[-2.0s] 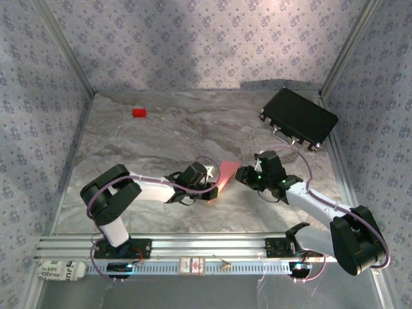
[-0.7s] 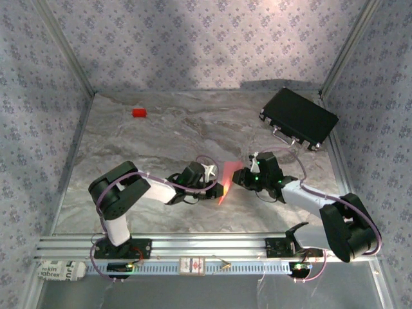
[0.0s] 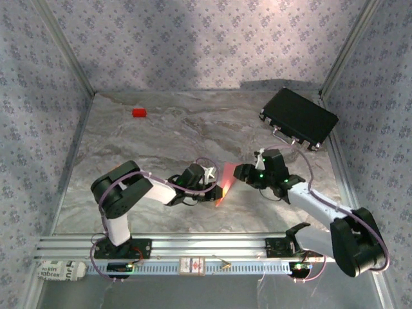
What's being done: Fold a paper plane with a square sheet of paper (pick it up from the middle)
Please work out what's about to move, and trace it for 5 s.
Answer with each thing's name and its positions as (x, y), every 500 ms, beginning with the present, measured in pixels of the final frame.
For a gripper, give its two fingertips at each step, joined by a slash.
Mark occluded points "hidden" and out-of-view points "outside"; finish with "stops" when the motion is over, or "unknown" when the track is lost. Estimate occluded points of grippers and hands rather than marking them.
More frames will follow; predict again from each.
robot's right gripper: (233, 173)/(241, 177) (231, 172)/(241, 179) (232, 177)/(236, 180) (234, 178)/(234, 179) (233, 178)/(233, 178) (233, 177)/(233, 177) (233, 177)/(233, 177) (236, 172)/(241, 176) (244, 171)/(250, 176) (234, 173)/(239, 175) (230, 178)/(232, 178)

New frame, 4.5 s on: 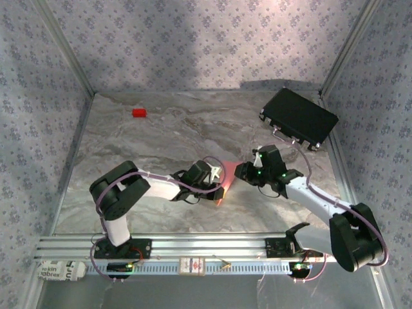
robot's left gripper: (224, 194)/(224, 194) (226, 193)/(226, 193) (225, 193)/(225, 193) (224, 192)/(224, 192) (224, 192)/(224, 192) (224, 191)/(224, 191) (223, 194)/(223, 194) (223, 196)/(223, 195) (222, 198)/(222, 198) (221, 200)/(222, 200) (220, 202)/(221, 201)
robot's right gripper: (235, 172)/(239, 175) (230, 177)/(232, 178) (226, 178)/(227, 179) stops

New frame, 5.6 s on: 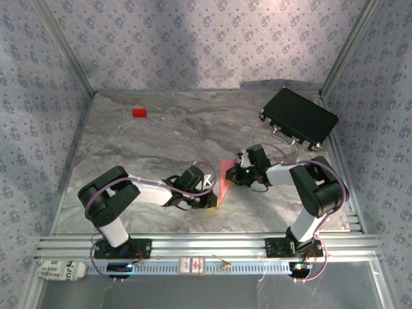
robot's left gripper: (217, 205)/(218, 204) (212, 204)/(212, 204) (220, 189)/(220, 189) (228, 188)/(228, 188) (226, 192)/(226, 192) (225, 193)/(225, 193) (225, 194)/(225, 194) (224, 194)/(224, 194) (220, 192)/(220, 192) (232, 182)/(233, 181) (232, 184)/(232, 184)
robot's right gripper: (225, 178)/(226, 179) (226, 178)/(226, 179) (227, 178)/(227, 179) (227, 178)/(227, 179) (227, 178)/(228, 178) (231, 172)/(232, 172) (227, 177)/(228, 178) (234, 172)/(235, 173) stops

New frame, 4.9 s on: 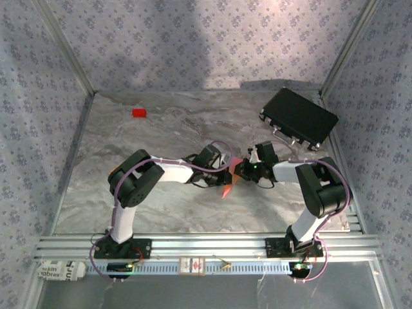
robot's right gripper: (234, 173)/(234, 173) (235, 173)/(236, 174) (240, 171)/(241, 171) (251, 165)/(252, 166) (240, 163)/(241, 163) (244, 165)/(245, 165) (250, 158)/(251, 158) (236, 161)/(237, 162) (245, 162)/(246, 163) (244, 161)/(245, 162) (239, 177)/(239, 177)

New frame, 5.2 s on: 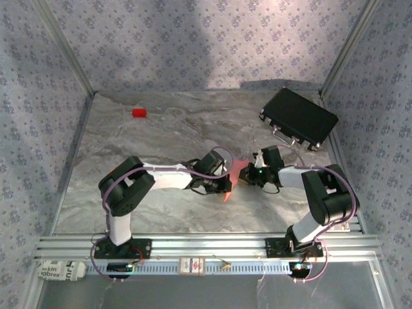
pink folded paper: (236, 174) (236, 174) (236, 174) (237, 174) (237, 174) (235, 174) (234, 175) (228, 175) (204, 176) (196, 177) (196, 178)
robot's left gripper: (231, 190)/(231, 190) (230, 201)/(230, 201) (222, 204)/(222, 204) (219, 185)/(222, 184) (224, 185)/(229, 184) (227, 185)/(232, 184) (231, 186)/(234, 185) (220, 183)/(221, 183) (192, 186)/(192, 186) (191, 188)/(191, 188) (191, 189)/(191, 189)
robot's right gripper: (239, 177)/(239, 177) (240, 176)/(240, 176) (240, 176)/(240, 176) (241, 173)/(243, 174) (243, 183)/(245, 184) (242, 185)/(244, 186) (241, 186)/(243, 187) (242, 183)/(244, 185) (240, 177)/(242, 178) (237, 178)/(240, 180) (235, 178)/(238, 180)

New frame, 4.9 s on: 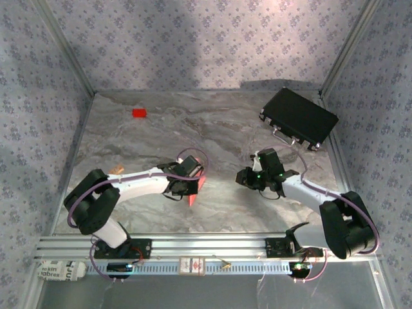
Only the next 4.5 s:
pink folded paper: (196, 178) (197, 178) (197, 179) (197, 179) (197, 179) (198, 178) (199, 177) (202, 174) (205, 171) (205, 169)
robot's left gripper: (191, 189)/(191, 189) (191, 190)/(192, 190) (192, 190)/(193, 190) (192, 190)/(193, 190) (192, 191)/(194, 191) (193, 190)/(196, 190) (195, 190)/(199, 190) (198, 187)/(203, 188) (200, 182)/(208, 182) (199, 181)/(208, 181)
robot's right gripper: (236, 179)/(239, 181) (235, 177)/(238, 178) (235, 177)/(238, 178) (235, 177)/(238, 178) (236, 178)/(239, 179) (236, 178)/(239, 179) (236, 178)/(239, 179) (240, 176)/(243, 177) (246, 174)/(250, 176) (251, 173)/(254, 175)

